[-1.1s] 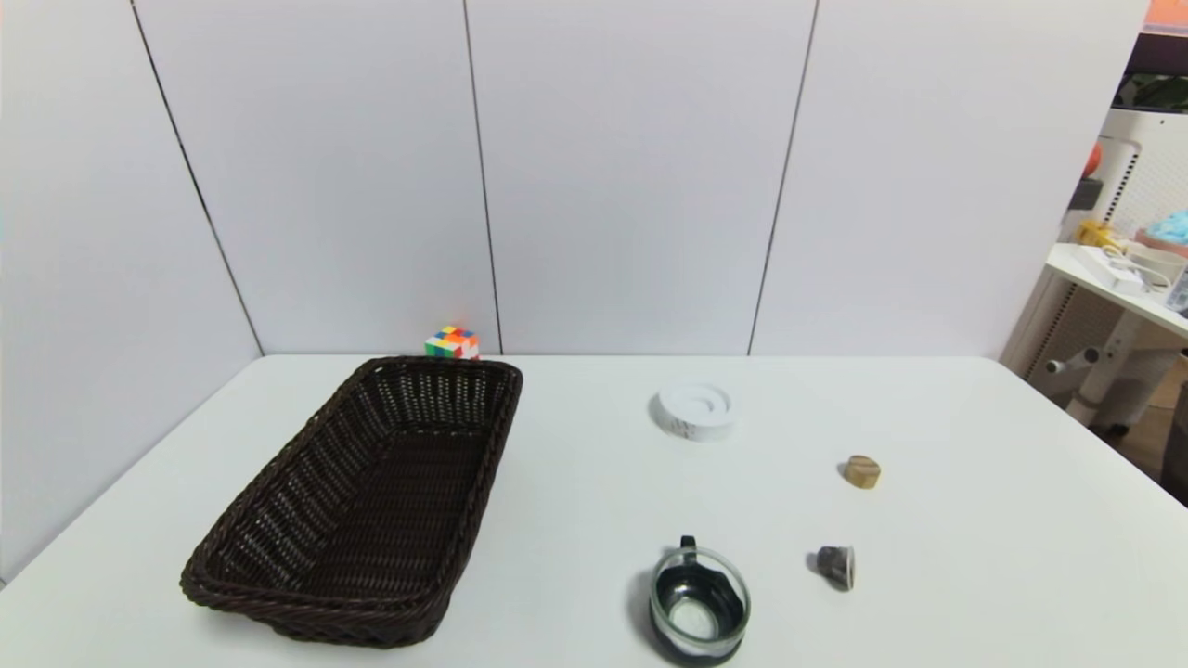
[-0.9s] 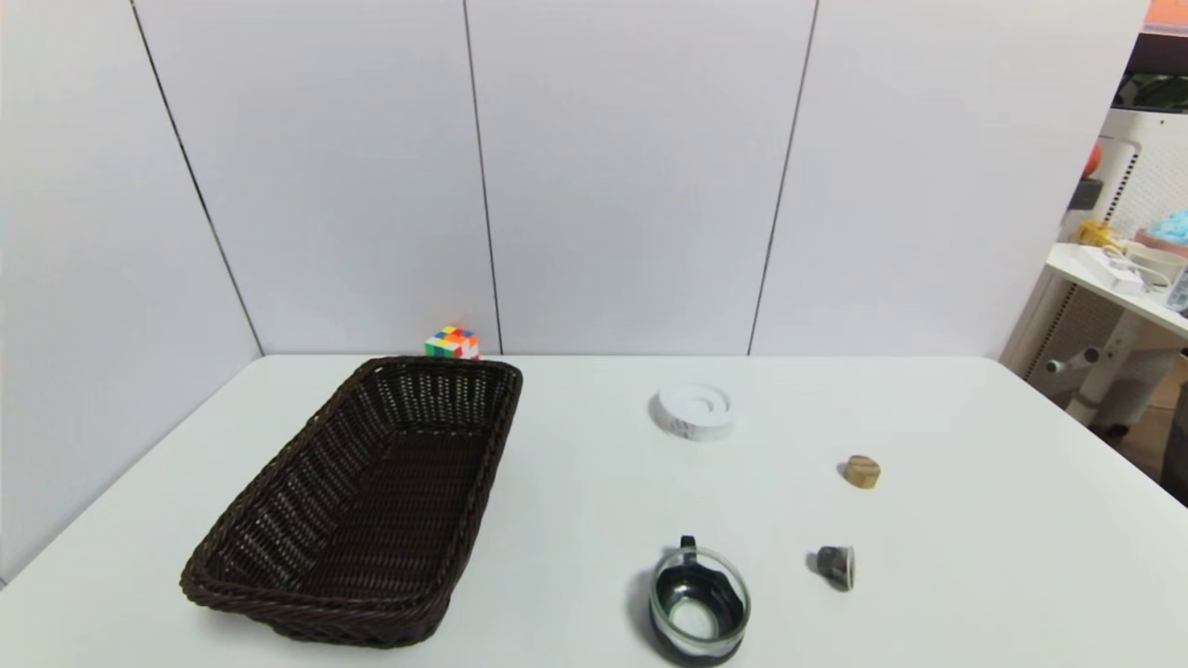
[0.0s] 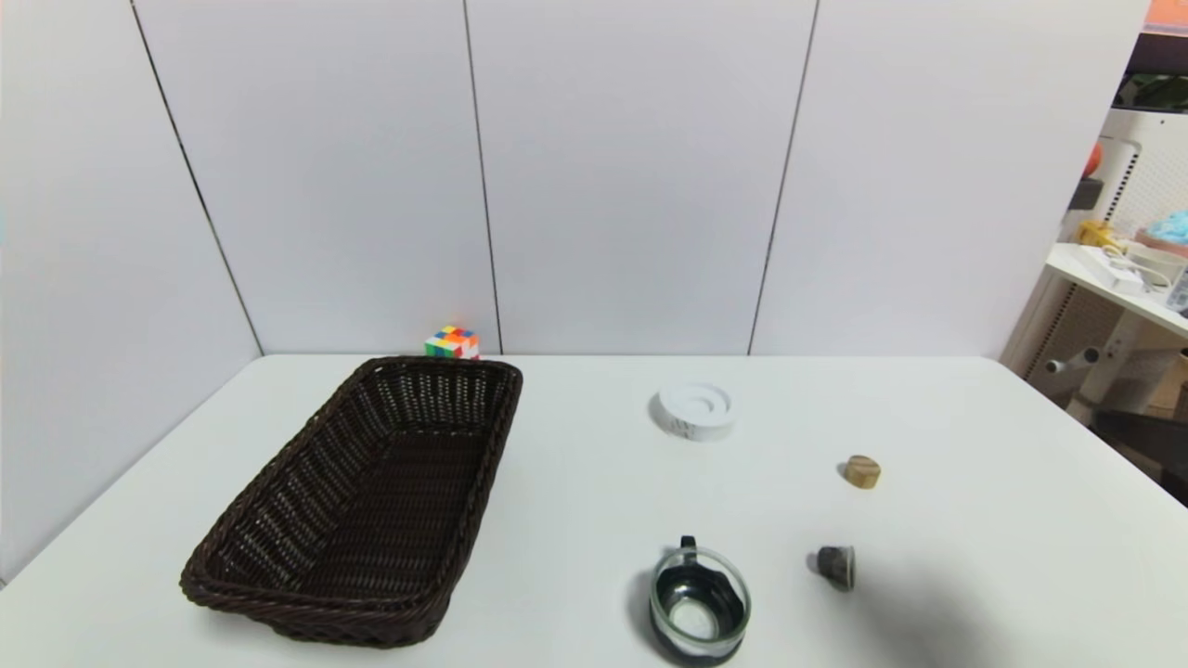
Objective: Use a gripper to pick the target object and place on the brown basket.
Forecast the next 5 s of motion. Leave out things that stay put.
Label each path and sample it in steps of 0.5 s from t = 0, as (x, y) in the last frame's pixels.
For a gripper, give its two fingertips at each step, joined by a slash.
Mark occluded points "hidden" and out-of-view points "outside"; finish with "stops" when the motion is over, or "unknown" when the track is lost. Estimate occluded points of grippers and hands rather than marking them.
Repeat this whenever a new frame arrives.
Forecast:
small round wooden block: (861, 471) (861, 471) (861, 471) (861, 471) (863, 471) (864, 470) (797, 415) (661, 325) (442, 416) (381, 548) (368, 507)
robot's right gripper: (1104, 418)/outside (921, 397)/(1012, 378) (858, 456)/(935, 439) (833, 474)/(905, 459) (845, 468)/(896, 457) (866, 466)/(884, 462) (842, 415)/(859, 411) (665, 314)/(682, 306) (437, 413)/(460, 397) (378, 488)/(434, 442) (469, 438)/(545, 388)

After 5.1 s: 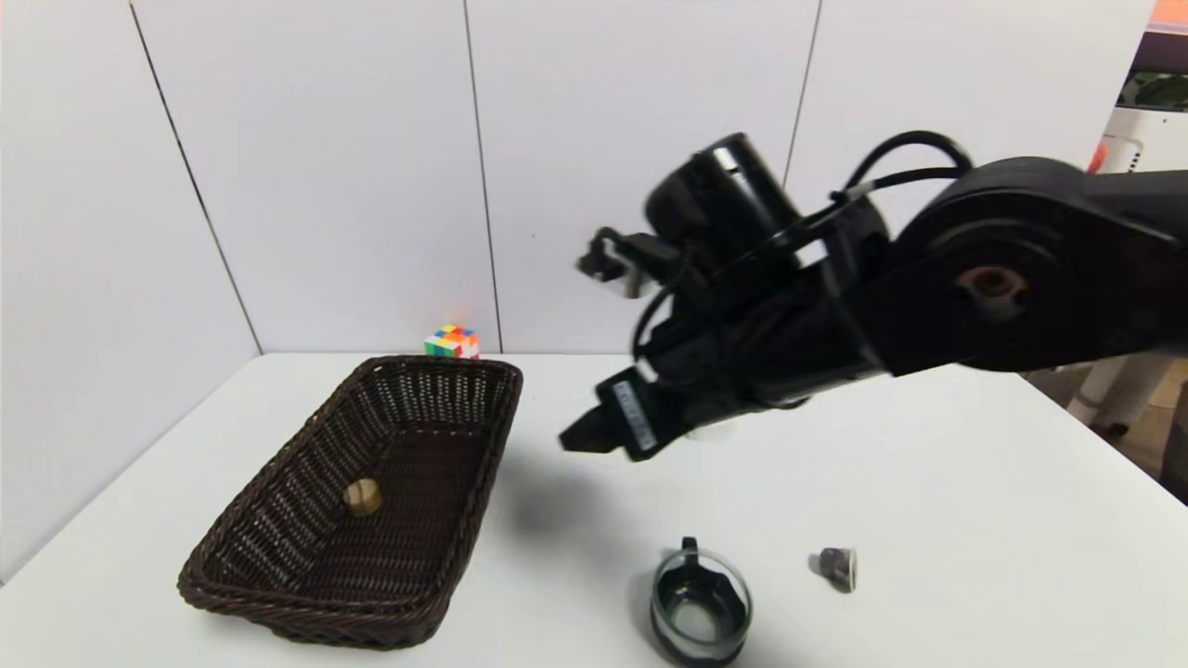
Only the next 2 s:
robot's right gripper: (564, 430)/(634, 387) (908, 489)/(1001, 461) (1146, 638)/outside outside outside

